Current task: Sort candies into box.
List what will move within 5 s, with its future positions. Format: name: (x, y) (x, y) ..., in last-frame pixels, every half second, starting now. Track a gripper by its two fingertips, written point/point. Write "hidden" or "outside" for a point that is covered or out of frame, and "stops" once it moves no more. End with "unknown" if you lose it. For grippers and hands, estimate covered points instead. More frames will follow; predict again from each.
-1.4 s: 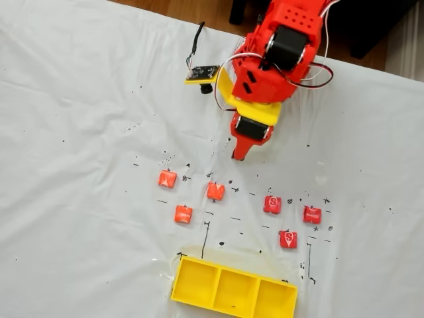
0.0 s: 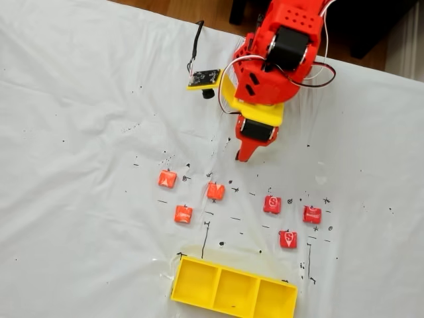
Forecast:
red and yellow robot gripper: (241, 160)/(239, 158) (254, 162)/(252, 160) (267, 163)/(264, 161) (297, 156)/(293, 154) (335, 157)/(330, 154) (324, 221)/(321, 212) (323, 238)/(318, 210) (319, 248)/(315, 208) (313, 240)/(312, 206) (312, 236)/(311, 206) (314, 241)/(312, 207)

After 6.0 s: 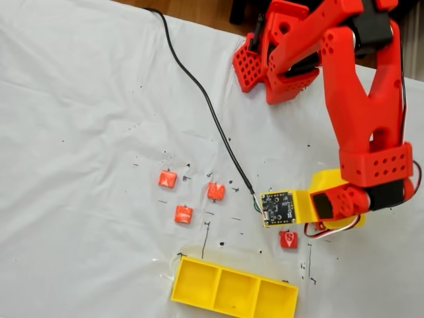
red wrapped candy with white lettering: hidden hidden hidden (278, 298) (266, 297) (268, 294) (270, 291) stops
red and yellow robot gripper: (313, 223)/(312, 207) (302, 253)/(301, 234) (291, 283)/(290, 261) (280, 313)/(279, 289) (291, 317)/(280, 290) (290, 288)/(284, 270) (290, 265)/(288, 251) (292, 268)/(289, 242) (295, 272)/(291, 233) (291, 265)/(289, 231) (287, 265)/(287, 230)

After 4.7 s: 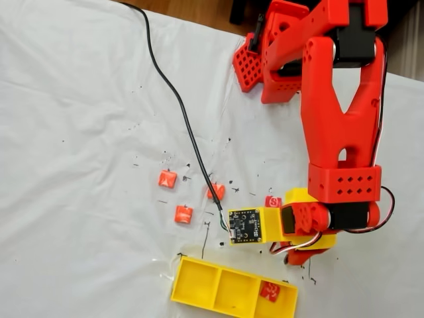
red wrapped candy with S logo: (288, 239) (288, 239) hidden hidden hidden hidden hidden hidden (230, 296) (229, 291) (229, 291)
red and yellow robot gripper: (289, 263)/(288, 230) (286, 266)/(287, 231) (287, 259)/(287, 231) (288, 249)/(288, 232) (278, 265)/(279, 246) (239, 310)/(243, 287) (238, 315)/(241, 292) (237, 313)/(240, 291) (242, 317)/(239, 290) (247, 305)/(244, 279) (259, 243)/(259, 234)

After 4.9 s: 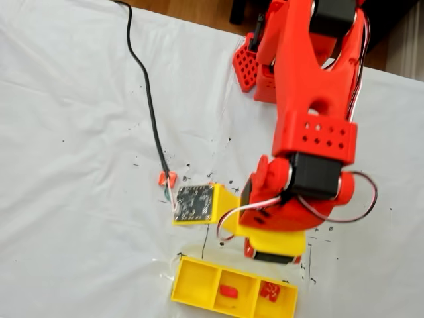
red wrapped candy with S logo: hidden (272, 204) (272, 204) (272, 204) (272, 204) (272, 204) (272, 204) hidden (229, 234) (204, 263) (194, 280)
red and yellow robot gripper: (256, 251)/(256, 242) (271, 209)/(270, 201) (277, 215)/(274, 191) (276, 235)/(273, 195) (275, 240)/(272, 196) (276, 237)/(272, 196) (274, 229)/(272, 196) (265, 217)/(265, 199) (228, 249)/(230, 225) (203, 277)/(206, 255) (192, 293)/(197, 271)

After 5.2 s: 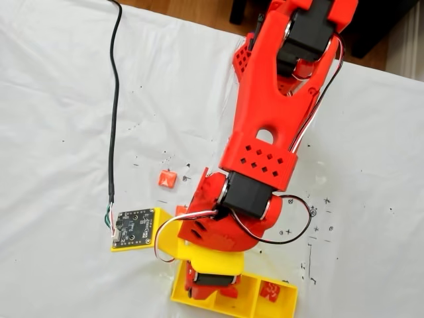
red and yellow robot gripper: (192, 296)/(197, 274) (204, 312)/(202, 275) (208, 313)/(204, 275) (210, 276)/(209, 251) (217, 210)/(219, 199) (213, 201)/(219, 181) (214, 206)/(219, 181) (210, 210)/(216, 181) (210, 214)/(216, 182) (211, 208)/(217, 182) (213, 202)/(218, 182)

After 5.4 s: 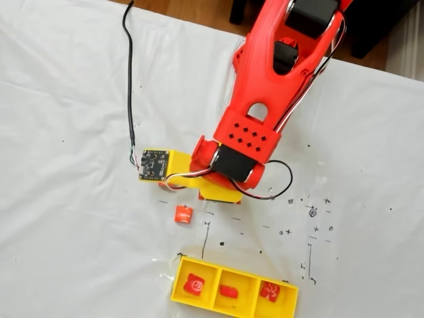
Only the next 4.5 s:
orange wrapped candy: hidden (242, 225) (274, 277) (275, 291) (271, 291) (268, 290) stops
red and yellow robot gripper: (215, 198)/(219, 182) (241, 241)/(244, 217) (271, 293)/(273, 268) (276, 306)/(277, 283) (277, 303)/(277, 284) (277, 300)/(276, 285) (274, 287)/(273, 276) (246, 239)/(246, 231) (186, 212)/(190, 201) (180, 228)/(187, 201)

